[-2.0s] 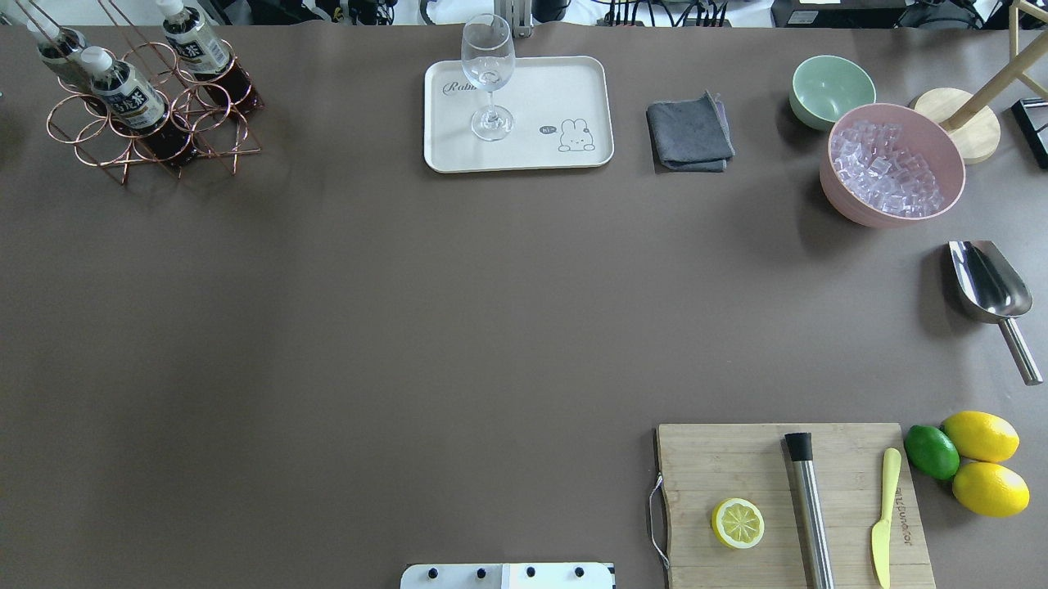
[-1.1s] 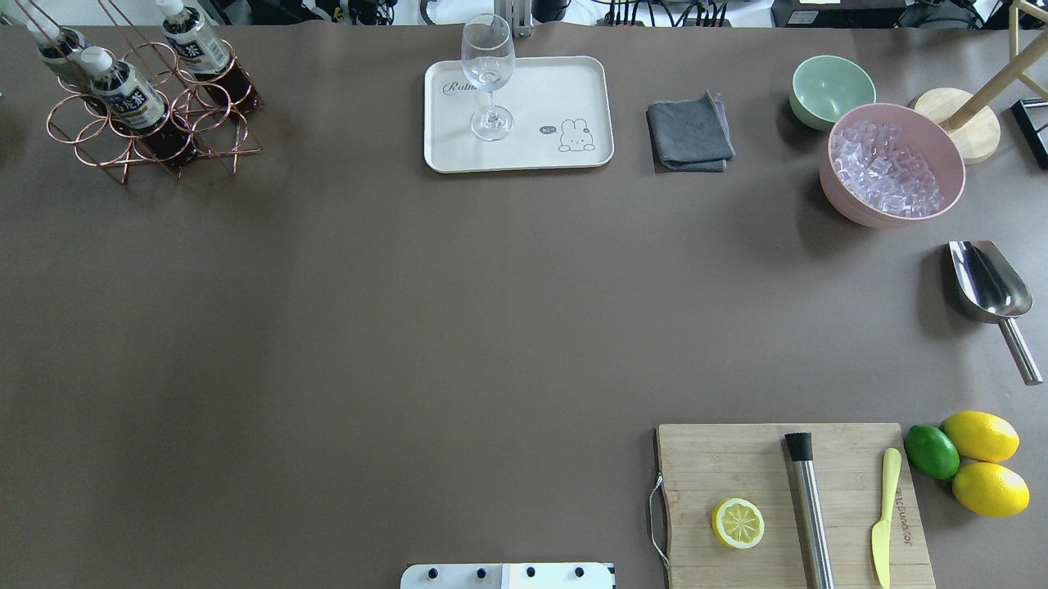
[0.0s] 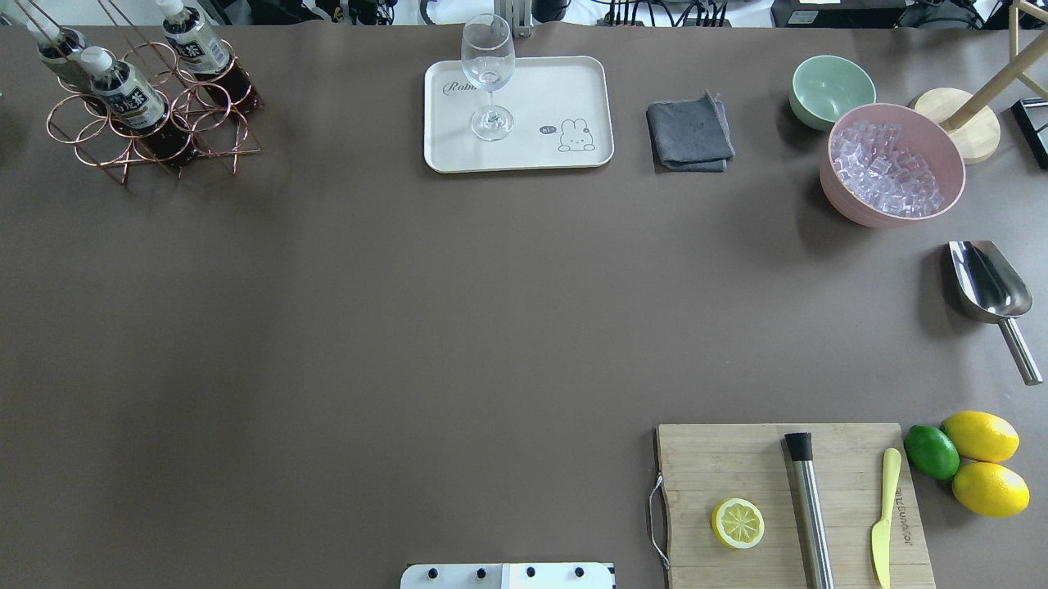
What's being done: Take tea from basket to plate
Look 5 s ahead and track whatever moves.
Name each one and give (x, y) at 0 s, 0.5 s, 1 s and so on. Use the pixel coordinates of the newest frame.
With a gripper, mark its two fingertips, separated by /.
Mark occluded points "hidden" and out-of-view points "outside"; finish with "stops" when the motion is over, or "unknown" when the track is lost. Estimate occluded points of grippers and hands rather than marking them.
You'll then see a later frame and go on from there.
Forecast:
robot's left gripper: outside outside outside outside outside outside outside outside outside outside/(34, 9) outside/(56, 14)

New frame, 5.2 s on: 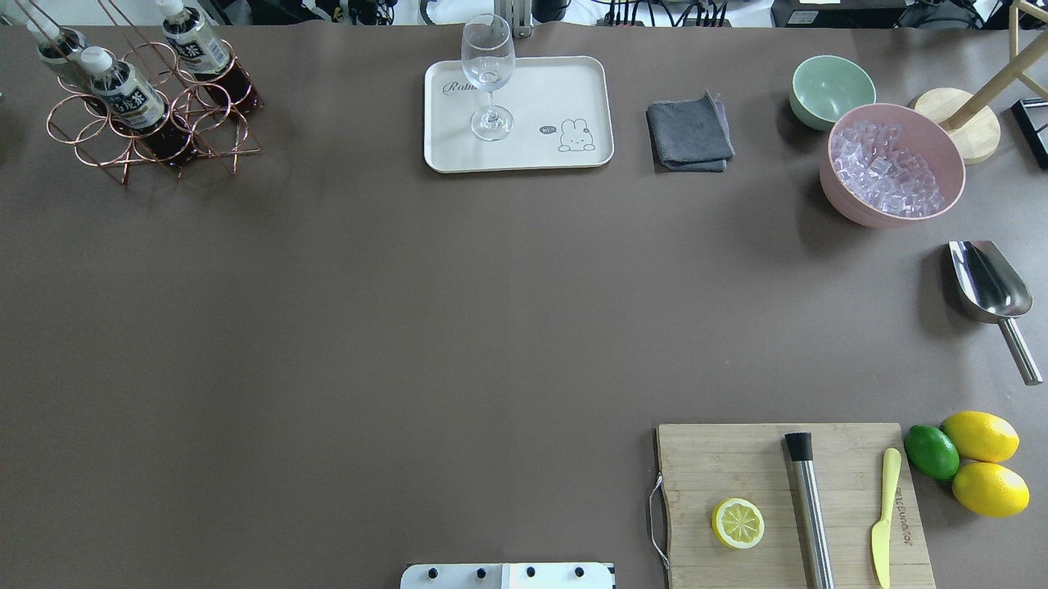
copper wire basket: (144, 98) (136, 103) (128, 107) (124, 112) (158, 125) (273, 168) (341, 213) (406, 258) (472, 302) (512, 321) (512, 321)
white-capped tea bottle: (210, 59) (203, 58) (196, 57) (193, 57) (235, 75) (349, 132) (415, 173) (479, 214) (543, 254) (579, 273) (581, 277)
white-capped tea bottle: (141, 111) (130, 114) (118, 117) (111, 121) (153, 142) (269, 196) (337, 239) (403, 281) (470, 323) (508, 343) (509, 346)
white-capped tea bottle: (80, 72) (65, 76) (50, 81) (39, 85) (71, 86) (207, 132) (274, 178) (338, 223) (403, 268) (442, 283) (443, 285)
robot's left gripper: outside/(58, 13) outside outside outside outside/(59, 5) (274, 94)/(271, 112) (398, 148)/(397, 167) (447, 190)/(447, 209) (484, 228)/(486, 247) (500, 236)/(501, 254) (502, 235)/(504, 254)
robot's right gripper: outside outside outside outside outside outside (1040, 209)/outside (937, 200)/(1002, 204) (835, 183)/(899, 199) (768, 152)/(830, 177) (717, 148)/(775, 180)

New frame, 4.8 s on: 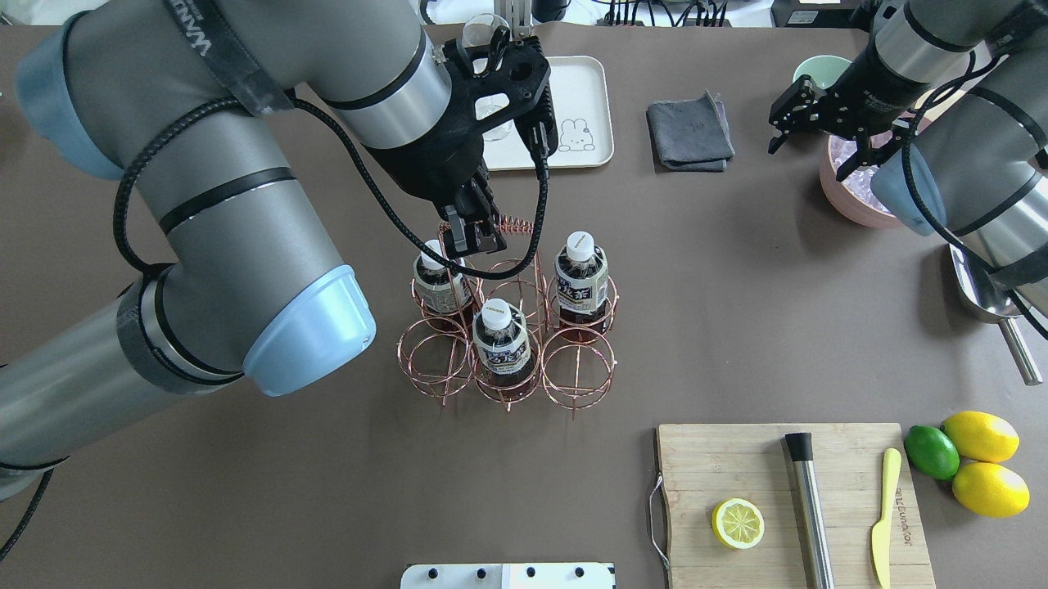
white-capped tea bottle: (581, 285) (581, 268) (581, 273) (581, 272) (580, 271) (577, 269) (578, 253) (586, 216) (594, 179) (594, 139) (586, 64)
robot's left gripper: (502, 235)/(504, 254) (501, 235)/(503, 254) (501, 236)/(502, 254) (500, 235)/(502, 254) (500, 235)/(502, 254) (501, 235)/(503, 254) (500, 236)/(502, 254) (500, 236)/(502, 254) (500, 236)/(502, 254) (501, 234)/(502, 253) (489, 208)/(491, 228)
robot's right gripper: (739, 147)/(799, 175) (677, 149)/(732, 186) (579, 156)/(633, 201) (544, 167)/(601, 213) (541, 194)/(598, 238) (541, 215)/(590, 252) (552, 233)/(577, 252) (586, 213)/(612, 232) (609, 130)/(635, 151) (579, 3)/(605, 23) outside/(634, 15)

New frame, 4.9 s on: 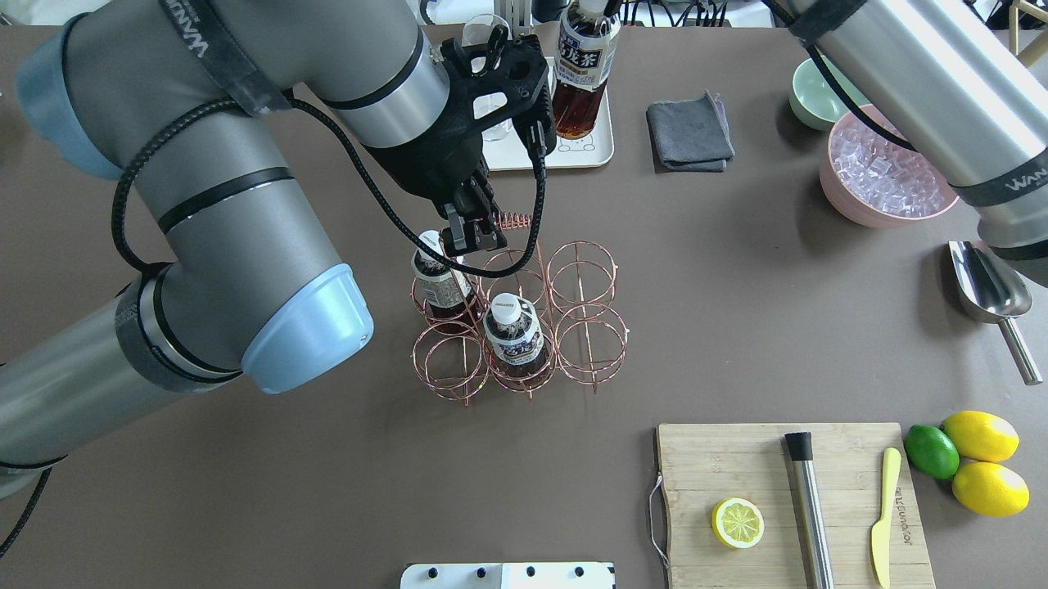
copper wire basket: (518, 316) (497, 263) (444, 242) (286, 178) (176, 152) (139, 142) (102, 133) (71, 123) (96, 113) (112, 101) (105, 89)
white-capped tea bottle: (583, 65) (601, 58) (599, 61) (582, 76) (571, 80) stops
white-capped tea bottle: (516, 340) (496, 293) (440, 271) (277, 204) (161, 180) (120, 167) (79, 154) (45, 141) (74, 127) (93, 112) (92, 101)
white-capped tea bottle: (442, 280) (417, 240) (361, 221) (199, 156) (89, 121) (60, 113) (31, 105) (8, 96) (38, 79) (57, 62) (47, 51)
robot's left gripper: (494, 218)/(496, 237) (439, 167)/(442, 187) (322, 109)/(327, 129) (168, 50)/(172, 71) outside outside outside outside outside outside outside
robot's right gripper: outside/(632, 13) (603, 8)/(625, 21) (584, 30)/(607, 37) (574, 34)/(597, 39) (562, 38)/(589, 43) (554, 29)/(598, 35) (618, 45)/(687, 48) (826, 144)/(894, 141) (1034, 245)/outside outside outside

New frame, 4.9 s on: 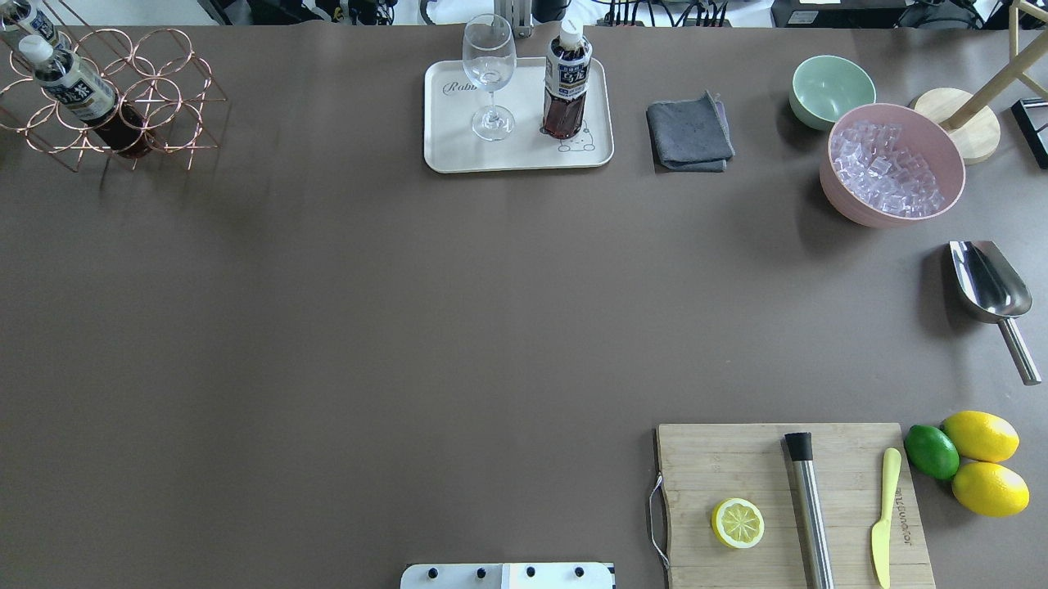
copper wire basket: (102, 88) (120, 91) (139, 94) (153, 95) stops
white-capped tea bottle: (88, 100) (107, 107) (125, 112) (140, 112) (147, 110) stops
white-capped tea bottle: (46, 49) (52, 58) (73, 61) (88, 63) stops
robot's left gripper: outside outside outside/(24, 0) outside/(24, 12) outside/(16, 23) outside outside outside outside outside outside

